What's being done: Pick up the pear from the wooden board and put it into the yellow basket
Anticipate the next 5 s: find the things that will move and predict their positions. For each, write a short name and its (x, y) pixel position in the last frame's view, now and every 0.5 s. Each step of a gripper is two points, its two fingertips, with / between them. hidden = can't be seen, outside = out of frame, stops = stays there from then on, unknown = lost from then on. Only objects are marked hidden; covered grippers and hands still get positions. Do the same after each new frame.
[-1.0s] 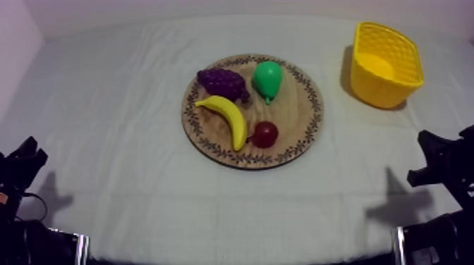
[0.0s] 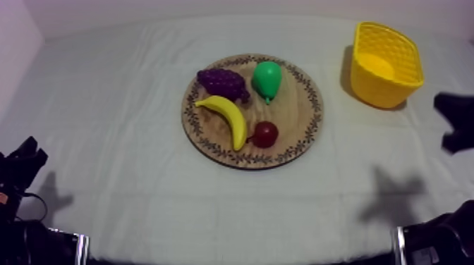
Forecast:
green toy pear: (267, 81) (267, 81) (267, 81) (267, 81) (267, 81) (267, 81) (267, 81) (267, 82) (292, 69) (354, 30) (389, 35)
robot's right gripper: (434, 104)/(437, 103) outside outside (285, 30)/(289, 30) (265, 53)/(303, 44) (262, 58)/(306, 46) (253, 72)/(294, 61) (252, 86)/(285, 73) (257, 84)/(285, 72) (325, 18)/(355, 13) (379, 35)/(407, 35)

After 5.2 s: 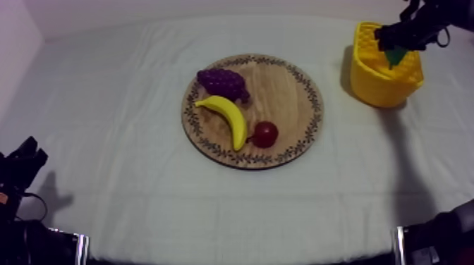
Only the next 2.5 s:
green toy pear: (396, 48) (387, 60) (383, 63) stops
robot's right gripper: (376, 50)/(404, 49) (361, 67)/(393, 66) (387, 57)/(394, 58) (422, 54)/(426, 54) (434, 104)/(436, 104) (428, 140)/(429, 140)

